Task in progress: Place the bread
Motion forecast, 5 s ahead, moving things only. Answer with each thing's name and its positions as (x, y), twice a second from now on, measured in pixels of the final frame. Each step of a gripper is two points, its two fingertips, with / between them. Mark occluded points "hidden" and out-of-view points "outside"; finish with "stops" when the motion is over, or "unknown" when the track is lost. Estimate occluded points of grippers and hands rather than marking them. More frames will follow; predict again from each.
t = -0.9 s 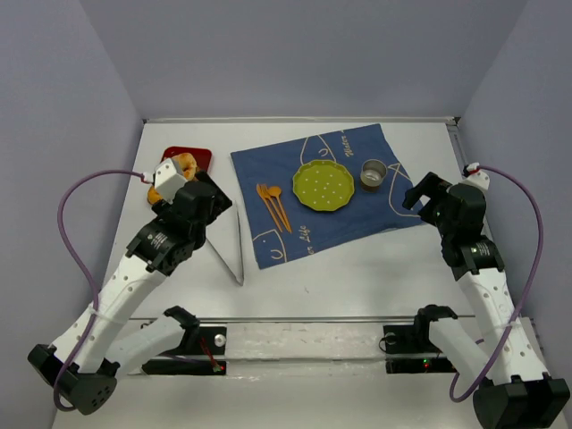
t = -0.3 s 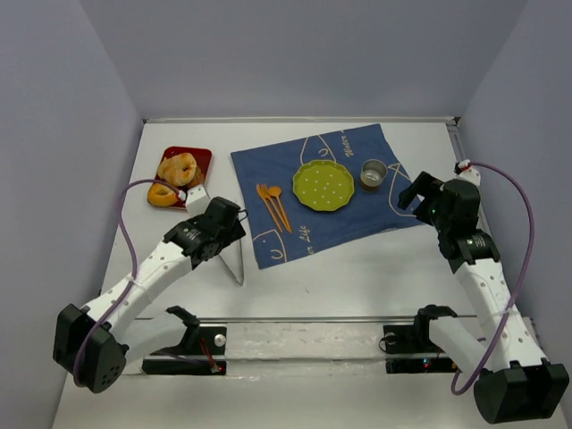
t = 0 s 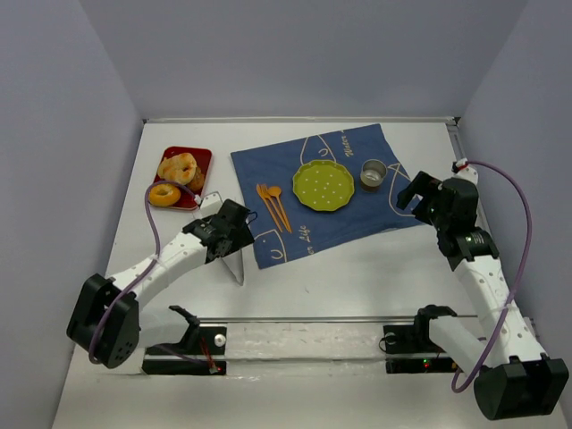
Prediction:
metal tongs: (226, 245) (226, 245) (226, 245) (226, 242) (223, 225) (218, 198) (209, 180) (204, 178) (204, 178) (203, 184) (200, 172)
pale bagel: (183, 167) (183, 167) (183, 167) (183, 167) (183, 167) (183, 167) (183, 167) (183, 167) (183, 167) (181, 166) (178, 157)
robot's left gripper: (217, 251)/(244, 239) (220, 255)/(246, 244) (217, 259)/(244, 249) (217, 252)/(242, 241) (219, 243)/(234, 236) (213, 202)/(228, 194) (195, 181)/(209, 175) (197, 183)/(211, 180) (199, 181)/(214, 179) (200, 186)/(208, 185) (197, 179)/(204, 177)

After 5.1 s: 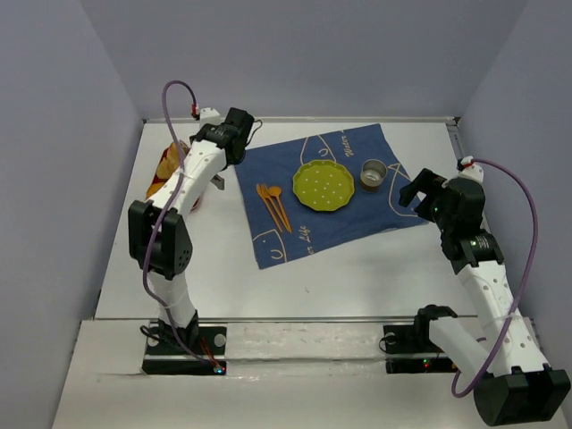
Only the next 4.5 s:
metal tongs: (199, 169) (296, 163) (327, 180) (311, 186) (306, 188) (289, 180) (256, 164) (223, 218) (220, 234) (223, 252)
pale bagel: (178, 155) (308, 132) (353, 165) (337, 176) (328, 175) (322, 177) (316, 176) stops
robot's left gripper: (197, 170)/(205, 168) (293, 160)/(301, 160) (326, 182)/(332, 183) (309, 191)/(314, 192) (297, 191)/(310, 192) (285, 184)/(299, 184) (249, 168)/(265, 166) (214, 226)/(227, 220) (213, 241)/(228, 233) (209, 265)/(234, 250)

